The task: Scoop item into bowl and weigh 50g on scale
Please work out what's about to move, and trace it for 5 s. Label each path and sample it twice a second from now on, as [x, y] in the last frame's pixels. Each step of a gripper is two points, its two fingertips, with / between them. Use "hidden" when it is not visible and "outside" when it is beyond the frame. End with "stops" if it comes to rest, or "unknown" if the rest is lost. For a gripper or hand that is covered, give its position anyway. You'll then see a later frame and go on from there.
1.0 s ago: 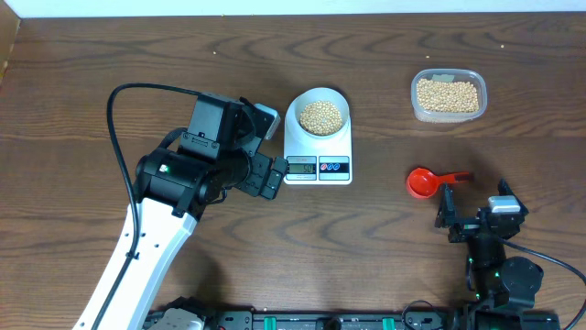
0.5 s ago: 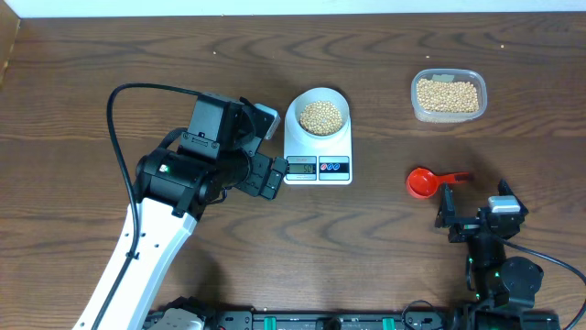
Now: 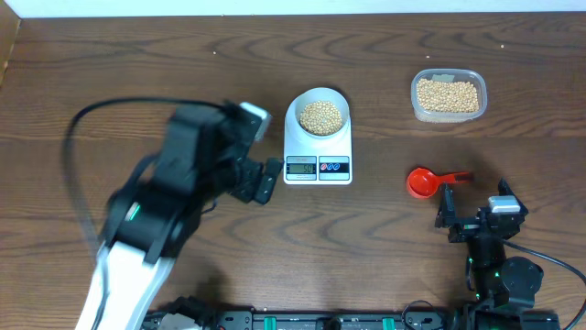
robot's left gripper: [235, 138]/[280, 163] [208, 145]/[256, 162] [200, 170]/[245, 180] [193, 179]/[238, 186] [193, 185]/[237, 190] stops

